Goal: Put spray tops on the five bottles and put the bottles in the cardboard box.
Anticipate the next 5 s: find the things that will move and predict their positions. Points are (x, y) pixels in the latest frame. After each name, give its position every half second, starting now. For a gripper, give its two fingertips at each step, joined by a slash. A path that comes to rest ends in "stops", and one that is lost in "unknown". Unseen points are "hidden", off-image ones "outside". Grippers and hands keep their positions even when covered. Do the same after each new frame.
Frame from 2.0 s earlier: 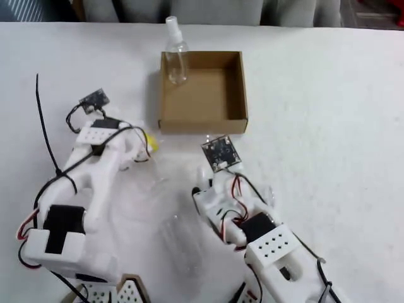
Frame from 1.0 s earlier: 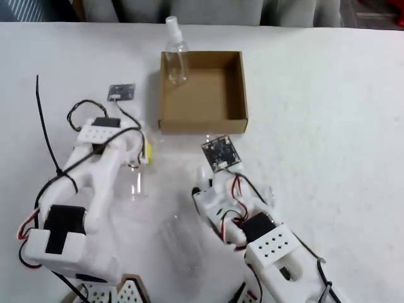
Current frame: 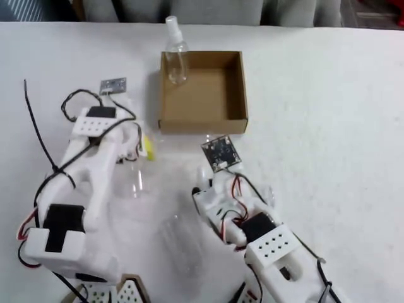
clear plastic bottle: (136, 168) (140, 167) (138, 167) (137, 168) (135, 168) (134, 167) (146, 159) (170, 142) (181, 145) (184, 155) (185, 156)
white spray top with tube: (206, 184) (206, 184) (206, 184) (206, 184) (206, 184) (206, 183) (227, 140) (264, 95) (260, 61) (231, 53) (216, 63)
clear plastic bottle: (183, 246) (183, 246) (183, 246) (183, 246) (183, 246) (183, 246) (187, 245) (196, 243) (199, 242) stops
left gripper: (119, 160)/(153, 158) (117, 163)/(157, 155) (117, 167)/(156, 155) (118, 168)/(156, 153) (117, 165)/(147, 156) (116, 159)/(147, 155) (132, 147)/(165, 148) (155, 134)/(188, 143) (169, 136)/(201, 150) (173, 145)/(204, 159) (173, 146)/(204, 160)
right gripper: (195, 189)/(211, 181) (195, 189)/(211, 181) (195, 189)/(211, 181) (195, 189)/(211, 181) (195, 189)/(211, 181) (195, 187)/(211, 179) (217, 143)/(238, 138) (251, 98)/(284, 91) (247, 62)/(282, 53) (219, 54)/(249, 41) (205, 64)/(232, 50)

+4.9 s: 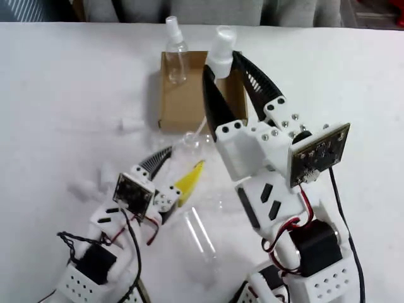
clear plastic bottle: (185, 157) (183, 156) (182, 155) (182, 155) (182, 155) (182, 155) (179, 152) (176, 147) (169, 132) (170, 129) (172, 129)
white spray top with tube: (218, 64) (211, 61) (206, 61) (203, 67) (195, 78) (181, 111) (182, 120) (180, 124) (168, 106) stops
left gripper: (173, 146)/(205, 160) (171, 146)/(203, 159) (170, 145)/(202, 158) (170, 145)/(202, 158) (169, 145)/(202, 158) (169, 145)/(201, 158) (166, 142)/(198, 155) (162, 137)/(194, 148) (153, 125)/(187, 130) stops
right gripper: (206, 65)/(234, 51) (200, 61)/(225, 48) (196, 61)/(220, 48) (194, 68)/(217, 55) (185, 79)/(208, 67) (171, 115)/(190, 103) (197, 124)/(211, 117) (215, 136)/(224, 133) (200, 164)/(207, 161) (193, 168)/(198, 166) (188, 167)/(192, 165)

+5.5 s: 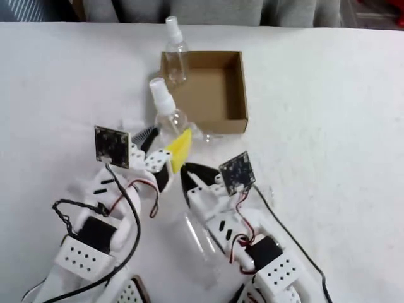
clear plastic bottle: (175, 129) (176, 120) (175, 98) (174, 73) (176, 77) (177, 75) stops
white spray top with tube: (166, 105) (163, 100) (161, 78) (161, 54) (168, 58) (169, 55) stops
left gripper: (157, 126)/(190, 128) (156, 118)/(189, 118) (156, 96)/(186, 95) (158, 71)/(185, 71) (162, 74)/(188, 73) (162, 72)/(189, 72) (163, 72)/(190, 71) (164, 76)/(189, 75) (163, 76)/(188, 75) (162, 74)/(188, 73) (163, 72)/(189, 71)
right gripper: (183, 166)/(186, 163) (189, 171)/(194, 168) (195, 170)/(200, 168) (200, 167)/(205, 165) stops

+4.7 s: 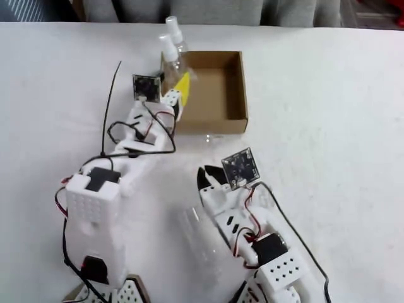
left gripper: (162, 73)/(188, 71) (163, 72)/(188, 71) (162, 72)/(187, 71) (162, 73)/(188, 72) (159, 77)/(189, 78) (157, 81)/(191, 85) (154, 89)/(189, 95) (146, 117)/(177, 120) (128, 140)/(156, 142) (95, 158)/(122, 160) (85, 165)/(110, 169)
right gripper: (200, 167)/(205, 165) (200, 167)/(205, 165) (200, 167)/(205, 165) (200, 167)/(205, 165) (200, 167)/(205, 165) (200, 167)/(205, 165) (200, 167)/(205, 165) (200, 167)/(205, 165) (202, 171)/(207, 169) (206, 182)/(212, 180) (208, 193)/(214, 189)

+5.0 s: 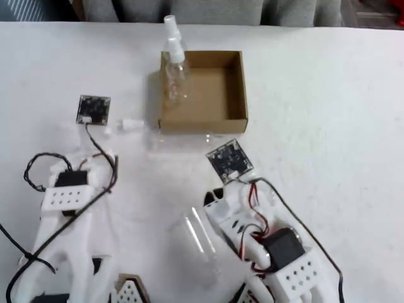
clear plastic bottle: (199, 242) (199, 242) (199, 242) hidden hidden hidden hidden hidden (185, 185) stops
left gripper: (85, 165)/(110, 169) (88, 163)/(112, 167) (88, 163)/(112, 167) (88, 163)/(112, 167) (88, 163)/(112, 167) (88, 163)/(112, 167) (86, 163)/(110, 167) (86, 162)/(110, 167) (94, 161)/(111, 173) (129, 165)/(121, 193) (153, 174)/(150, 209)
right gripper: (208, 193)/(214, 189) (210, 216)/(224, 202) (191, 246)/(213, 227) (188, 242)/(205, 221) (185, 239)/(198, 214) (187, 229)/(195, 202) (193, 215)/(197, 187) (235, 199)/(247, 182) (290, 187)/(315, 187) (301, 199)/(323, 202) (299, 199)/(322, 202)

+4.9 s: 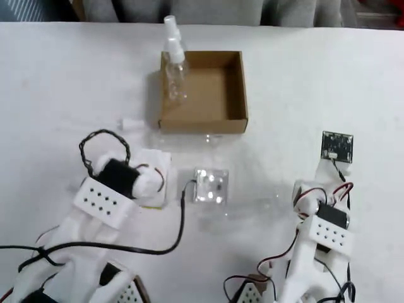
clear plastic bottle: (188, 186) (188, 186) (188, 186) (188, 186) (188, 186) (188, 186) (188, 186) (188, 186) (188, 186) (191, 187) (194, 181)
left gripper: (150, 174)/(149, 207) (162, 176)/(156, 215) (173, 171)/(163, 215) (173, 167)/(159, 213) (179, 165)/(164, 210) (187, 164)/(172, 206) (193, 164)/(178, 204) (197, 167)/(183, 207) (200, 169)/(188, 209) (200, 174)/(195, 208) (201, 168)/(194, 201)

